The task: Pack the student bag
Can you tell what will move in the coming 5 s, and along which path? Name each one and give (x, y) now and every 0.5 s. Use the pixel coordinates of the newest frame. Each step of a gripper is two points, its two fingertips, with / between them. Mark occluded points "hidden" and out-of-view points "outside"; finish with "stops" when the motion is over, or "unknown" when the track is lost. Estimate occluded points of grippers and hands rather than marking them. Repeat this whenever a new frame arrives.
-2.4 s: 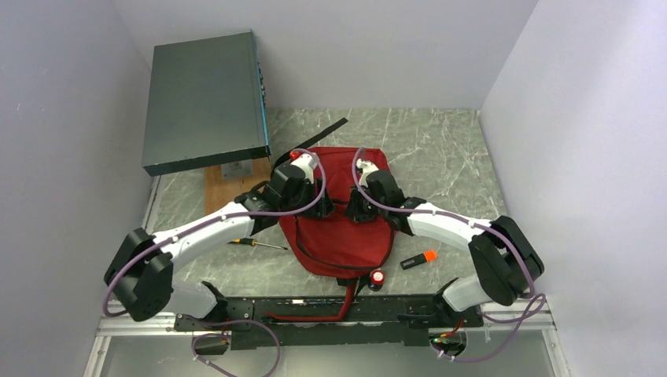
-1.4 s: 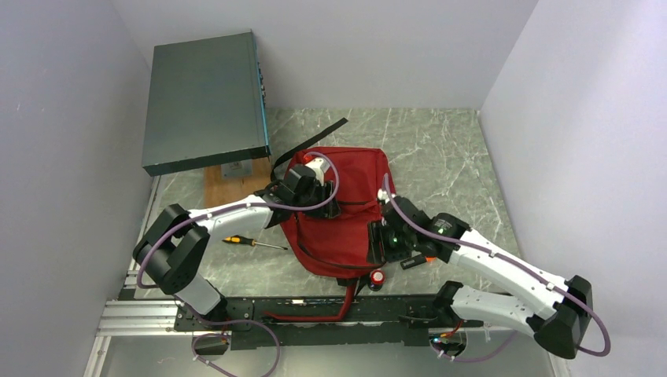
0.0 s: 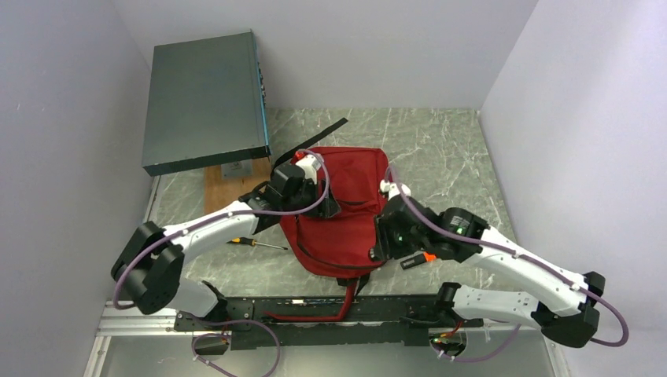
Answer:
small black bottle with red cap: (377, 253) (380, 232) (381, 222) (378, 216) (373, 202) (348, 207) hidden hidden hidden hidden hidden
robot's left gripper: (324, 206)/(340, 209) (330, 172)/(347, 183) (336, 188)/(351, 210) (338, 188)/(340, 190) (339, 177)/(339, 177) (337, 178)/(337, 178) stops
robot's right gripper: (378, 249)/(389, 246) (387, 216)/(398, 215) (382, 219)/(392, 217) (377, 219)/(387, 218) (367, 200)/(373, 203) (344, 202)/(351, 201) (340, 185)/(349, 184) (322, 190)/(334, 185) (351, 195)/(371, 193) (427, 220)/(447, 238) (416, 253)/(433, 272)

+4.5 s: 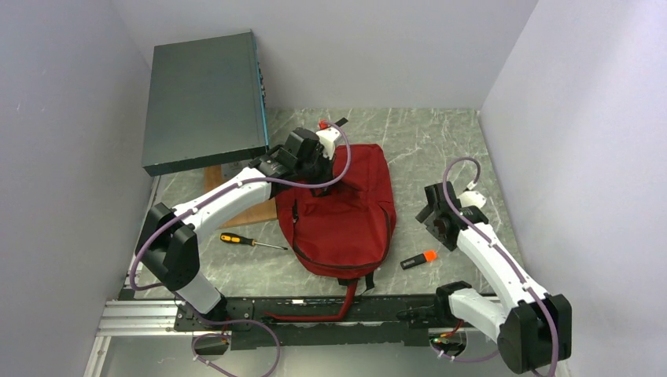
black highlighter with orange cap: (418, 259) (418, 259) (419, 256) (393, 239) (350, 214) (342, 200) hidden hidden hidden hidden hidden
robot's left gripper: (334, 181)/(334, 181) (335, 182)/(335, 182) (335, 182)/(335, 182) (335, 183)/(335, 183) (335, 183)/(335, 183) (335, 185)/(335, 185) (336, 186)/(336, 186) (331, 184)/(331, 184) (327, 182)/(327, 182) (331, 187)/(331, 188) (306, 200)/(325, 217)
robot's right gripper: (427, 221)/(447, 239) (415, 253)/(433, 272) (418, 255)/(423, 263) (415, 212)/(417, 214) (346, 215)/(347, 216) (335, 201)/(337, 204) (339, 185)/(341, 188) (334, 180)/(335, 184) (326, 180)/(335, 195) (352, 195)/(371, 202) (371, 212)/(396, 213)

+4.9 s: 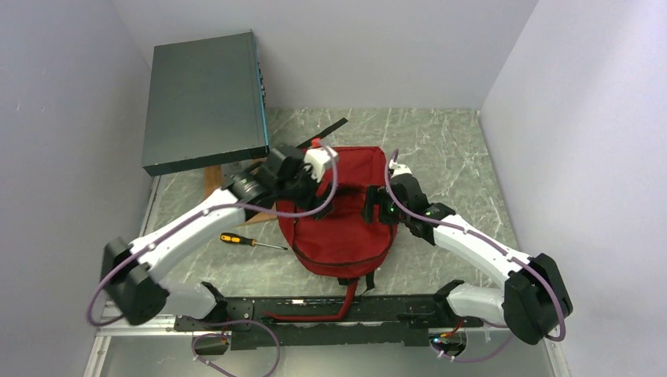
robot's left gripper: (314, 191)/(333, 209) (292, 237)/(310, 242) (287, 236)/(301, 232) (311, 220)/(324, 221) (305, 223)/(316, 223) (306, 209)/(318, 209) (310, 209)/(310, 209) (301, 219)/(302, 220) (281, 222)/(299, 225) (273, 236)/(293, 237) (275, 239)/(295, 239)
robot's right gripper: (363, 212)/(387, 212) (403, 215)/(416, 221) (354, 187)/(375, 184) (379, 200)/(383, 201) (377, 203)/(393, 204) (370, 205)/(380, 206) (383, 198)/(383, 198) (382, 195)/(394, 198) (328, 197)/(342, 191) (311, 196)/(320, 191) (308, 197)/(315, 193)

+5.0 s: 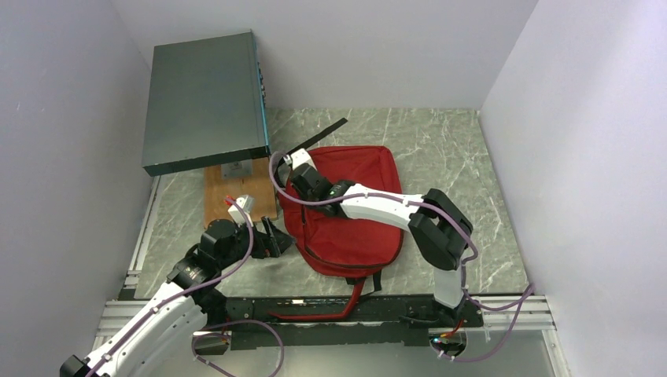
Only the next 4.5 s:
robot's left gripper: (275, 239)/(295, 239) (276, 239)/(295, 239) (292, 230)/(310, 227) (310, 209)/(323, 208) (314, 216)/(320, 215) (316, 214)/(316, 214) (314, 215)/(314, 215) (302, 211)/(317, 213) (250, 188)/(271, 211) (170, 190)/(199, 220)
robot's right gripper: (308, 197)/(315, 193) (314, 195)/(315, 195) (326, 187)/(326, 187) (325, 192)/(325, 192) (325, 190)/(325, 190) (338, 187)/(338, 187) (390, 185)/(390, 185) (393, 179)/(413, 181) (425, 151)/(459, 152) (482, 153)/(522, 158)

